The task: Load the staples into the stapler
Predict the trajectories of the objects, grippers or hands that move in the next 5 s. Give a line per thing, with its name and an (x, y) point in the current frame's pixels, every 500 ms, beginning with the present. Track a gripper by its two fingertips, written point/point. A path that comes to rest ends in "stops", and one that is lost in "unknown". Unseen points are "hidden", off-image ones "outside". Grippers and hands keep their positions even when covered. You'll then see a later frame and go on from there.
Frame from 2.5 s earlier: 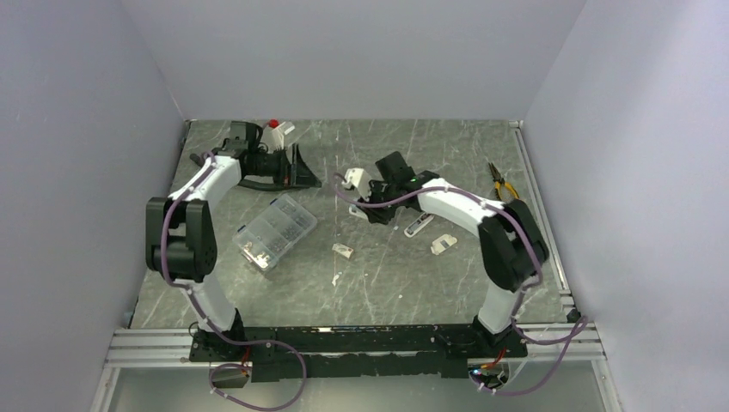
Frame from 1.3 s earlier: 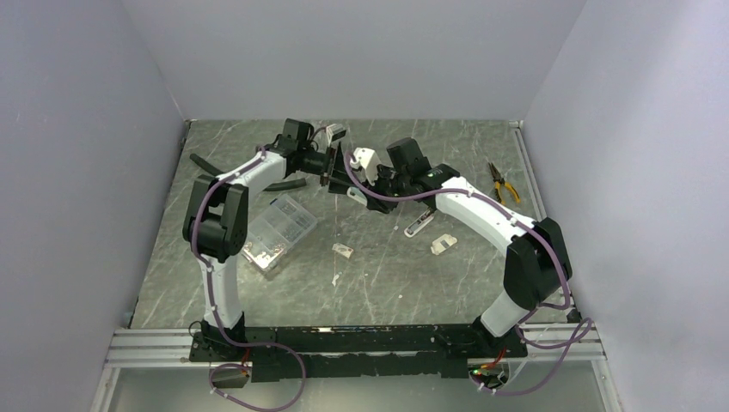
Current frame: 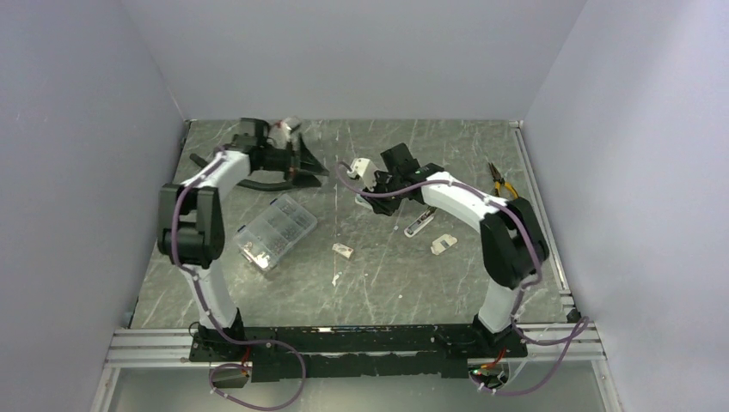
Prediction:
olive green stapler: (425, 214) (425, 214) (425, 214) (425, 214) (425, 214) (426, 213) (429, 212) (420, 219) (419, 221) (418, 223) (409, 227)
robot's left gripper: (323, 185)/(329, 174) (288, 170)/(301, 163) (269, 171)/(281, 159) (271, 170)/(282, 159) (280, 171)/(292, 163) (279, 172)/(292, 164) (279, 172)/(292, 164) (279, 174)/(293, 166) (279, 171)/(293, 164) (281, 172)/(294, 166) (293, 171)/(304, 165)
robot's right gripper: (375, 211)/(379, 203) (374, 220)/(378, 206) (387, 202)/(402, 177) (436, 198)/(461, 180) (434, 205)/(449, 194) (437, 206)/(444, 201) (430, 214)/(440, 206) (419, 227)/(436, 206) (422, 232)/(428, 205) (421, 231)/(420, 209) (420, 235)/(421, 226)

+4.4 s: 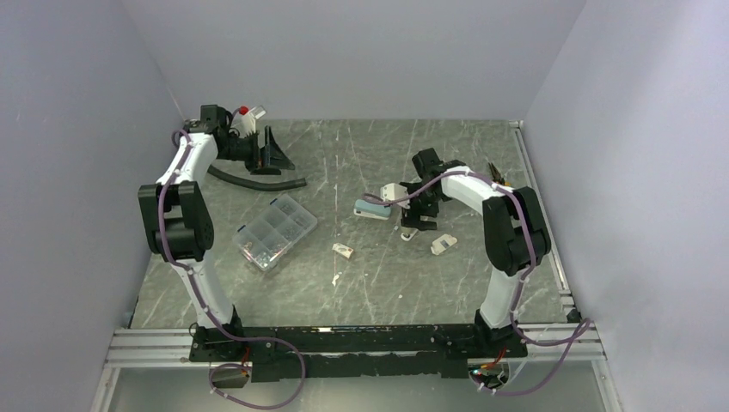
olive green stapler: (419, 222) (410, 229) (399, 215) (393, 208) (391, 208) (392, 208) (402, 217) (393, 222) (383, 228) (375, 232) (375, 233)
robot's left gripper: (281, 172)/(294, 166) (288, 168)/(300, 163) (347, 179)/(355, 175) (376, 201)/(383, 191) (388, 212)/(395, 201) (391, 210)/(393, 205) (364, 201)/(372, 192) (316, 176)/(330, 175) (284, 168)/(299, 164) (268, 165)/(284, 160) (240, 166)/(263, 160)
robot's right gripper: (421, 230)/(420, 206) (420, 235)/(421, 226) (411, 230)/(414, 221) (403, 217)/(407, 209) (401, 218)/(405, 210) (404, 218)/(408, 210) (411, 227)/(415, 219) (408, 227)/(411, 219) (385, 243)/(387, 234) (386, 243)/(387, 225) (387, 231)/(394, 201)

